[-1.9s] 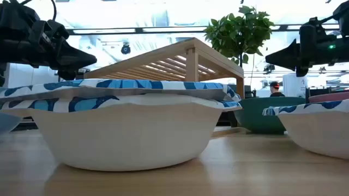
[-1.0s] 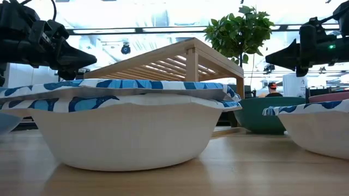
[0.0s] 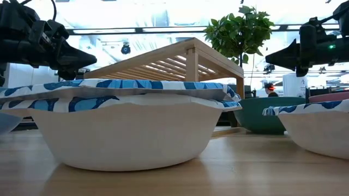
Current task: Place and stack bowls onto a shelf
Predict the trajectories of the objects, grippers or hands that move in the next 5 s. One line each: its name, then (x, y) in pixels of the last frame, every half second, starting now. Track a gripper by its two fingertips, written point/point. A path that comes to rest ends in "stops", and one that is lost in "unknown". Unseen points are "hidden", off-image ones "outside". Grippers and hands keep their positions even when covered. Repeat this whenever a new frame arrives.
robot's left gripper: (96, 61)/(95, 59) (96, 61)/(95, 59) (96, 61)/(95, 59) (96, 58)/(95, 55) (87, 7)/(85, 5) outside outside outside outside outside outside
robot's right gripper: (266, 66)/(267, 67) (266, 66)/(267, 67) (266, 63)/(266, 66) (270, 34)/(269, 39) (275, 9)/(272, 14) (243, 17)/(242, 21) (259, 4)/(259, 10) outside outside outside outside

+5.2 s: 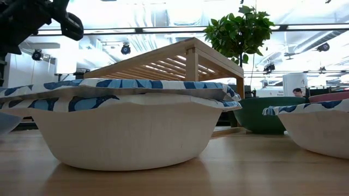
white paper bowl with blue patterned rim: (338, 127) (341, 127) (343, 127) (341, 103) hidden hidden (157, 25) (147, 49) (142, 53) (138, 57) (136, 59)
robot's right gripper: outside outside outside outside outside outside (164, 26)/(164, 26) (160, 52)/(160, 52) (152, 50)/(151, 49) (147, 45)/(147, 43) (169, 33)/(169, 33)

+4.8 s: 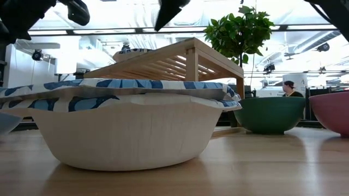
robot's left gripper: outside outside outside outside outside (67, 47)/(66, 46) (70, 74)/(68, 75) (74, 93)/(69, 98) (81, 101)/(77, 106) (79, 111)/(77, 114) (75, 101)/(75, 101)
robot's right gripper: (159, 30)/(159, 30) (166, 52)/(166, 52) (172, 33)/(172, 33) outside outside outside outside outside outside outside outside

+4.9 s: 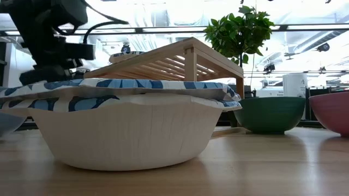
red bowl: hidden (74, 68) (98, 7) (167, 0) (176, 21) (181, 30) (182, 31) (184, 33) (188, 34) (191, 36) (191, 36)
robot's left gripper: (76, 106)/(76, 106) (68, 58)/(68, 58) outside outside (176, 18)/(176, 18) (176, 25)/(176, 24) (179, 24)/(179, 23) (179, 24)/(179, 24) (179, 25)/(178, 22) (168, 26)/(168, 23) outside

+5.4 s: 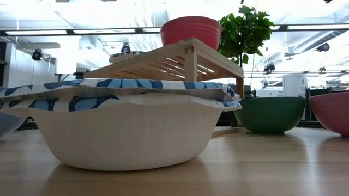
pink bowl: (345, 113) (345, 113) (345, 113) (345, 113) (345, 113) (345, 113) (345, 110) (346, 106) (297, 23) hidden (199, 0)
robot's left gripper: outside (120, 17)/(121, 16) (111, 33)/(114, 33) stops
robot's right gripper: outside (328, 49)/(328, 49) (328, 66)/(328, 66) (348, 74)/outside (346, 100)/outside (336, 87)/(341, 85) (339, 112)/(343, 109) outside outside outside outside

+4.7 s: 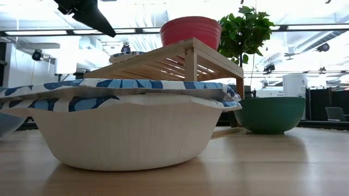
pink bowl: hidden (199, 0) (199, 3) (197, 11) (194, 19) (195, 20) (195, 21) (195, 22) (195, 23) (195, 27) (195, 30)
robot's right gripper: outside outside outside (202, 3)/(201, 3) (198, 7)/(196, 7) (197, 7)/(196, 8) (199, 2)/(198, 3) outside outside (164, 5)/(164, 5) (164, 18)/(164, 18)

